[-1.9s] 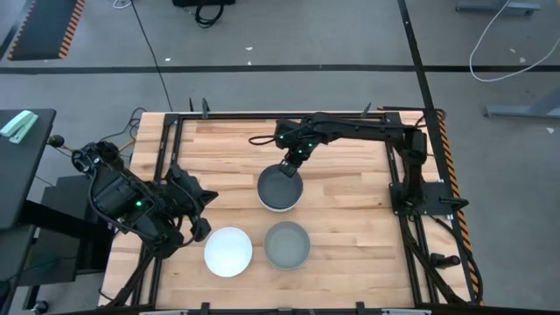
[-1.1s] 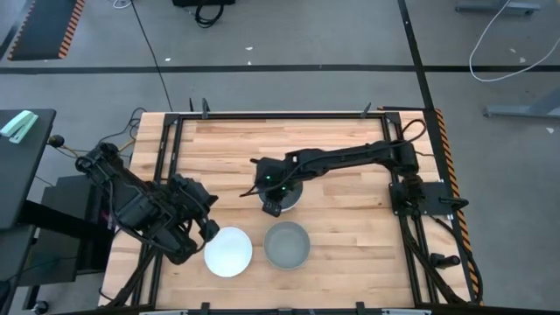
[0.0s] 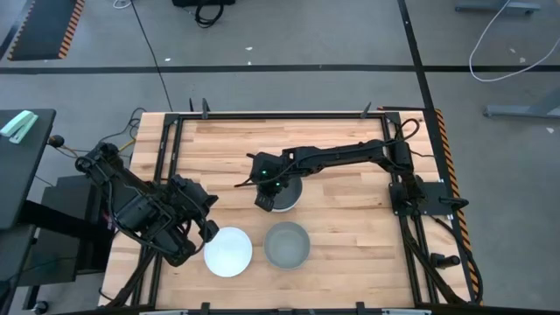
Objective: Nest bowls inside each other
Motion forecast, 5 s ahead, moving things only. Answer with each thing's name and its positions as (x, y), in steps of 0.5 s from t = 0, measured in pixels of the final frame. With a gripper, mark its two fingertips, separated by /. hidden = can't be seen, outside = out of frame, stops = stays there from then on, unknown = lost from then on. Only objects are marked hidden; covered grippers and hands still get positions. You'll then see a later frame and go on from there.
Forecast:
robot's left gripper: (218, 197)/(218, 198) (218, 197)/(218, 198) (218, 198)/(218, 198) (210, 212)/(211, 213) (205, 220)/(206, 221) (203, 227)/(205, 229) (213, 233)/(217, 236) stops
robot's right gripper: (258, 196)/(258, 196) (260, 197)/(260, 197) (261, 202)/(261, 202) (277, 205)/(277, 205) (309, 237)/(309, 235) (334, 255)/(334, 252) (342, 263)/(342, 258) stops

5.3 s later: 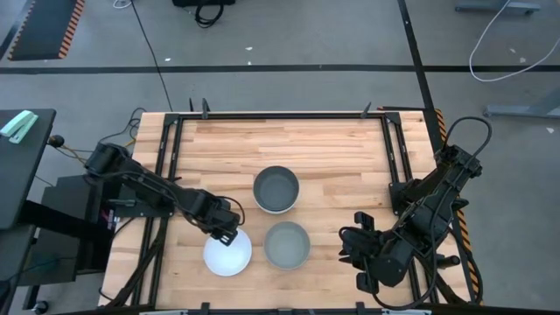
white bowl: (227, 251) (234, 245) (236, 239) (251, 222) (263, 182) (269, 186) (274, 187) (276, 188) stops
robot's left gripper: (215, 232)/(219, 234) (217, 233)/(217, 233) (219, 232)/(219, 232) (234, 218)/(234, 218) (244, 178)/(244, 178) (250, 175)/(250, 175) (257, 177)/(257, 177) (258, 177)/(258, 177) (257, 180)/(260, 181) (259, 175)/(264, 177) (261, 160)/(266, 164)
robot's right gripper: (341, 261)/(340, 255) (339, 258)/(339, 252) (341, 258)/(341, 254) (341, 254)/(341, 250) (340, 253)/(340, 249) (342, 251)/(342, 247) (342, 251)/(342, 247) (342, 251)/(342, 247) (341, 250)/(342, 246) (341, 250)/(341, 246) (330, 243)/(331, 239)

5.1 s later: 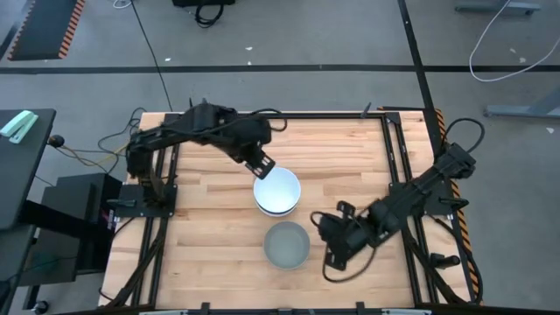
light gray bowl: (287, 245) (287, 245) (287, 245) (287, 245) (287, 245) (287, 245) (291, 242) (297, 238) (304, 234) (307, 232) (309, 230)
robot's left gripper: (256, 159)/(261, 163) (249, 185)/(253, 191) (246, 196)/(249, 202) (243, 201)/(247, 208) stops
robot's right gripper: (324, 240)/(325, 237) (307, 227)/(308, 224) (312, 231)/(313, 227) (306, 230)/(307, 226) (306, 231)/(307, 227) (305, 232)/(307, 228) (302, 240)/(304, 236) (303, 242)/(304, 238) (312, 228)/(314, 224) (313, 223)/(315, 219) (320, 213)/(323, 208)

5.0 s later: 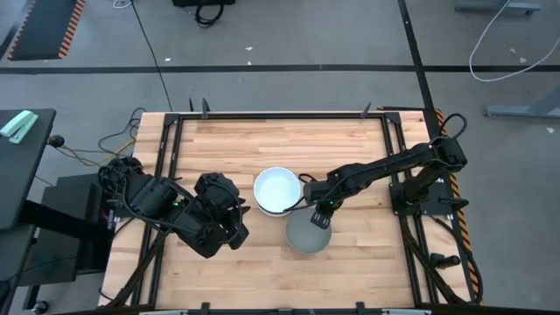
light gray bowl: (309, 230) (310, 230) (310, 231) (313, 232) (313, 226) (304, 206) (296, 186) (288, 188) (281, 193) stops
robot's right gripper: (320, 213)/(323, 208) (323, 216)/(325, 212) (323, 219)/(325, 215) (323, 217)/(324, 216) (326, 215)/(326, 215) (315, 201)/(315, 200) (305, 171)/(305, 171) (295, 171)/(295, 171) (290, 175)/(290, 175) stops

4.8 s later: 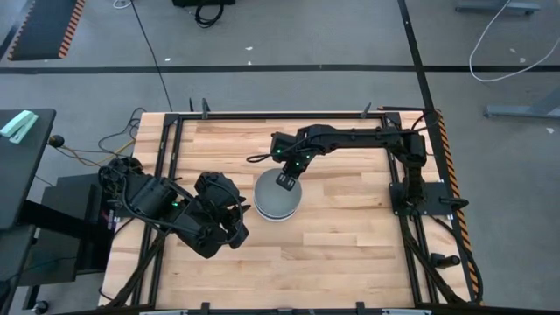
robot's left gripper: (246, 199)/(250, 206) (246, 199)/(250, 206) (246, 199)/(250, 206) (249, 196)/(253, 202) (250, 185)/(255, 189) (254, 189)/(257, 192) (256, 193)/(259, 196) (256, 195)/(258, 197) (257, 190)/(259, 191) (251, 185)/(253, 187) (245, 189)/(248, 190)
robot's right gripper: (287, 176)/(288, 175) (286, 181)/(288, 177) (288, 176)/(291, 171) (280, 193)/(280, 191) (293, 219)/(293, 218) (307, 240)/(307, 240) (309, 245)/(309, 245) (310, 247)/(310, 247) (302, 225)/(302, 225) (293, 203)/(293, 203) (295, 192)/(295, 192)

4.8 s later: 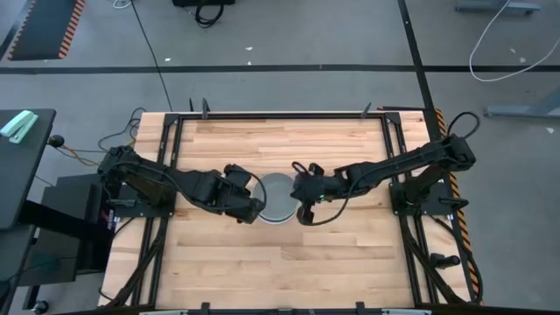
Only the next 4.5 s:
robot's left gripper: (245, 189)/(247, 190) (246, 188)/(248, 189) (251, 188)/(252, 189) (257, 193)/(259, 194) (257, 198)/(259, 199) (264, 194)/(265, 195) (274, 187)/(275, 188) (278, 205)/(279, 206) (263, 229)/(262, 232) (233, 201)/(233, 204)
robot's right gripper: (291, 195)/(291, 195) (298, 195)/(298, 195) (290, 190)/(290, 190) (295, 203)/(295, 203) (302, 200)/(302, 200) (303, 201)/(303, 201) (321, 202)/(321, 201) (379, 225)/(378, 225) (434, 250)/(433, 250) (469, 240)/(468, 239)

